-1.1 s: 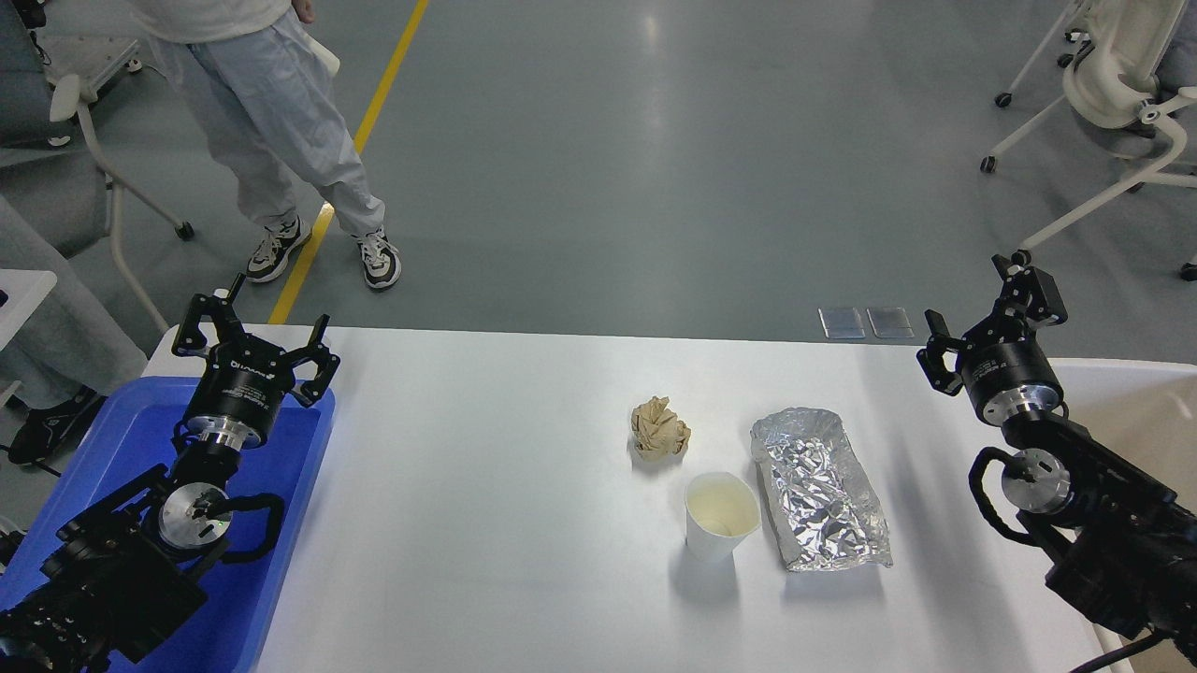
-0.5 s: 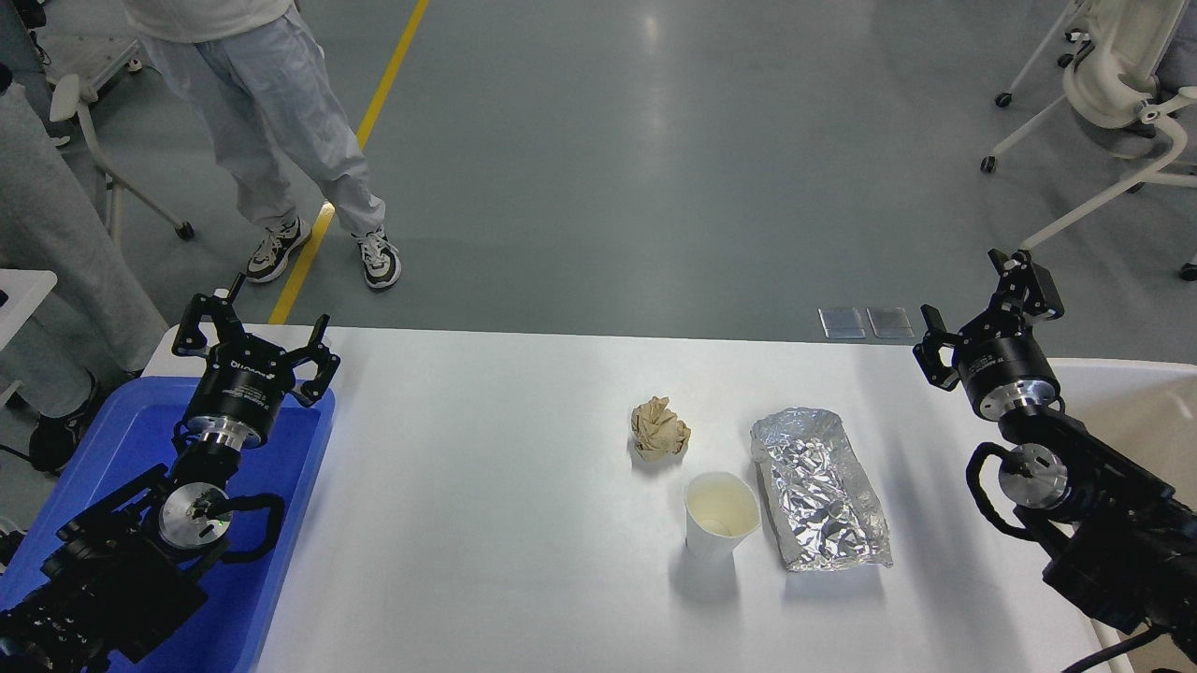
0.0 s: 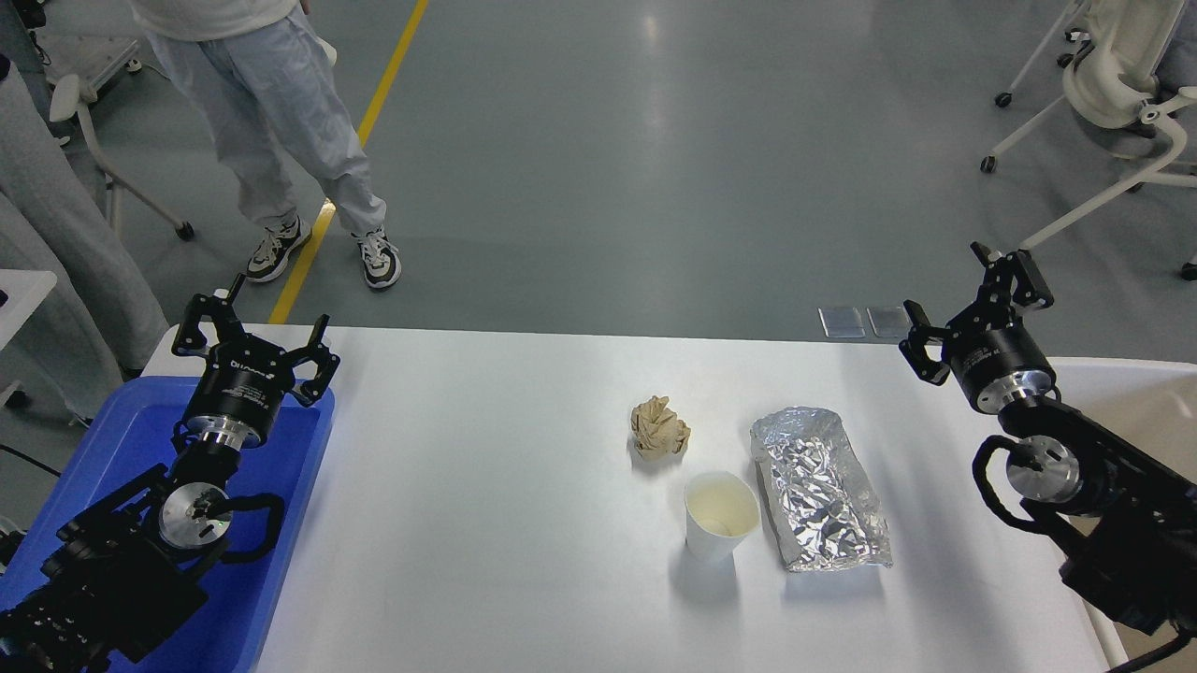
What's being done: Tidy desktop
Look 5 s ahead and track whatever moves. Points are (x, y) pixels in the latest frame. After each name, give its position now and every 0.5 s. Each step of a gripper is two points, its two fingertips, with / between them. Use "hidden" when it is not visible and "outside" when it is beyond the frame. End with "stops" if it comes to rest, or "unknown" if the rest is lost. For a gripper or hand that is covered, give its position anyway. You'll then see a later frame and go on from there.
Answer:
white paper cup: (718, 518) (718, 518) (718, 518) (718, 518) (718, 518) (718, 518) (718, 518) (718, 517) (727, 489) (747, 450) (806, 384)
robot's right gripper: (990, 241)/(926, 293) (939, 218)/(906, 282) (827, 272)/(845, 323) (731, 332)/(785, 338) (692, 457)/(747, 426) (683, 499)/(734, 460) (692, 488)/(732, 457) (719, 474)/(719, 474) (723, 467)/(723, 467) (744, 408)/(744, 408) (806, 328)/(806, 328)

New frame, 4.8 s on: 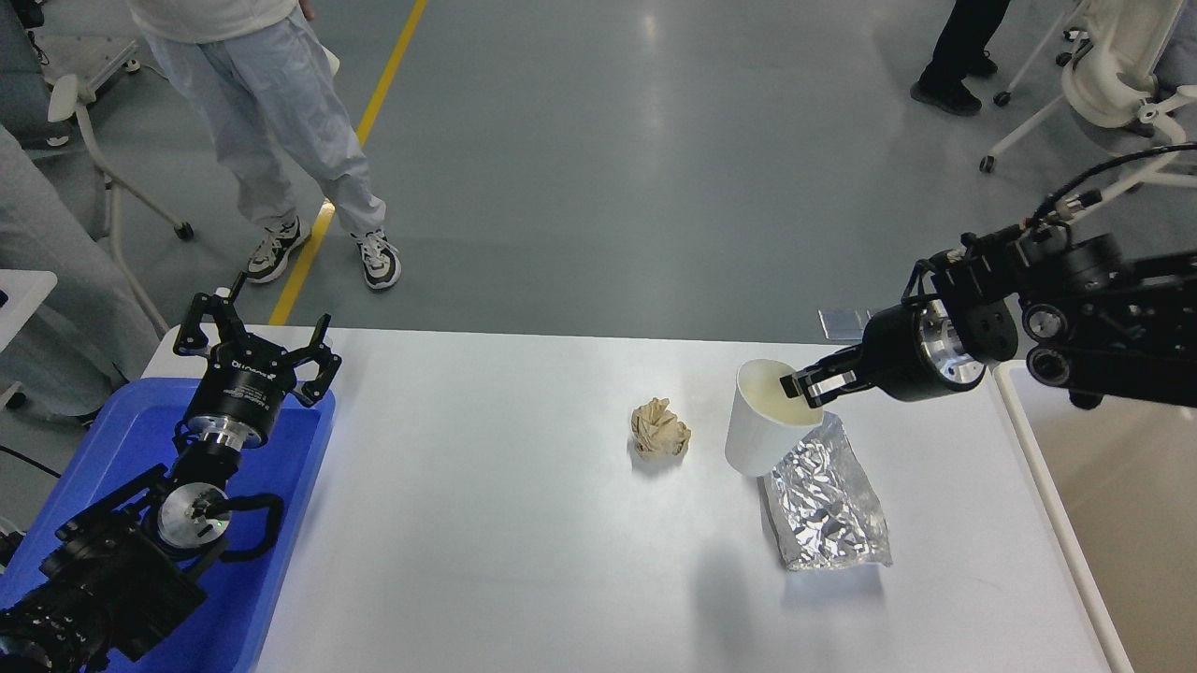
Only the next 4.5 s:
white paper cup: (769, 417) (859, 337) (1017, 341) (1130, 347) (1184, 390) (1187, 453) (1192, 500) hidden hidden hidden
robot's right gripper: (776, 364)/(776, 364) (871, 293)/(871, 293) (1040, 308)/(1040, 308) outside outside outside outside outside outside outside

